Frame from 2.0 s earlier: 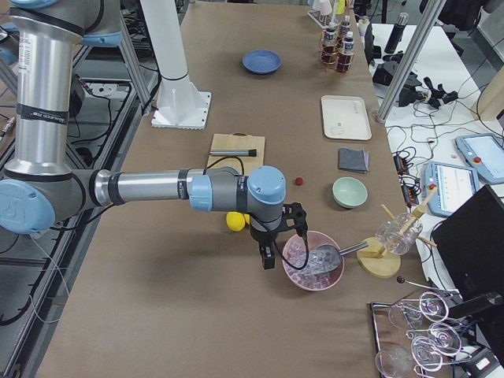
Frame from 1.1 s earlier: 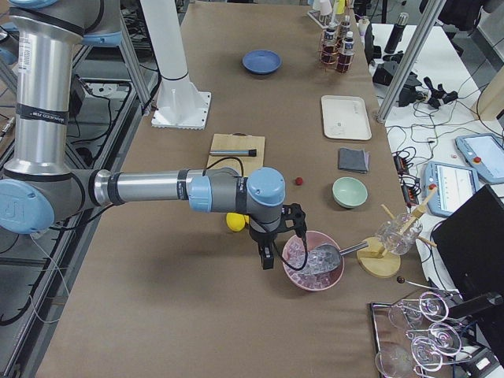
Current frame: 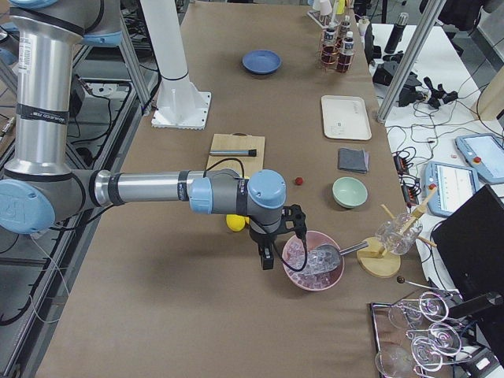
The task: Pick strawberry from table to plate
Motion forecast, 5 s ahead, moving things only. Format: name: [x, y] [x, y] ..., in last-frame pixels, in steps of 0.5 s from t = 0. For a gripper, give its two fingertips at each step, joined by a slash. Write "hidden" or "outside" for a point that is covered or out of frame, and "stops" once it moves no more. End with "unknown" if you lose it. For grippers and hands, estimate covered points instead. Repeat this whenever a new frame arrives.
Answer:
blue plate: [261, 61] [261, 61] [261, 61] [261, 61] [261, 61] [261, 61] [263, 63] [266, 62] [268, 70] [267, 83] [267, 95]
robot's left gripper: outside outside [288, 1]/[285, 8] [281, 27]/[280, 33] [272, 44]/[270, 49] [268, 51]/[267, 56] [267, 56]/[266, 56] [267, 54]/[267, 54] [274, 58]/[274, 59] [274, 72]/[274, 72] [266, 86]/[266, 86]
robot's right gripper: [260, 237]/[265, 265] [260, 237]/[265, 265] [261, 233]/[266, 259] [271, 214]/[276, 240] [275, 207]/[279, 232] [275, 207]/[279, 232] [275, 206]/[280, 231] [287, 188]/[290, 211] [292, 163]/[297, 183] [296, 163]/[301, 180] [298, 174]/[303, 189]

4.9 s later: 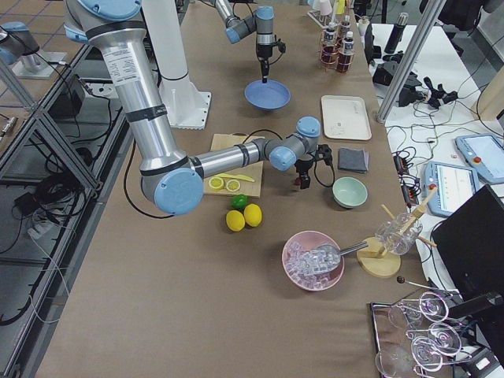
red strawberry: [299, 181] [299, 181] [300, 178] [288, 144] [272, 112] [261, 106] stops
robot's left gripper: [266, 85]/[267, 85] [263, 90]/[263, 91] [263, 84]/[264, 89] [277, 66]/[278, 72] [289, 45]/[288, 52] [290, 41]/[289, 47] [289, 40]/[288, 46] [291, 31]/[290, 37] [296, 8]/[294, 16] outside/[292, 4] outside/[287, 1]
robot's right gripper: [298, 173]/[303, 189] [298, 178]/[301, 188] [300, 170]/[302, 176] [294, 130]/[294, 136] [269, 107]/[269, 112] [261, 103]/[261, 108] [262, 103]/[261, 110] [277, 101]/[276, 115] [299, 141]/[301, 159] [299, 195]/[300, 218] [290, 218]/[288, 245]

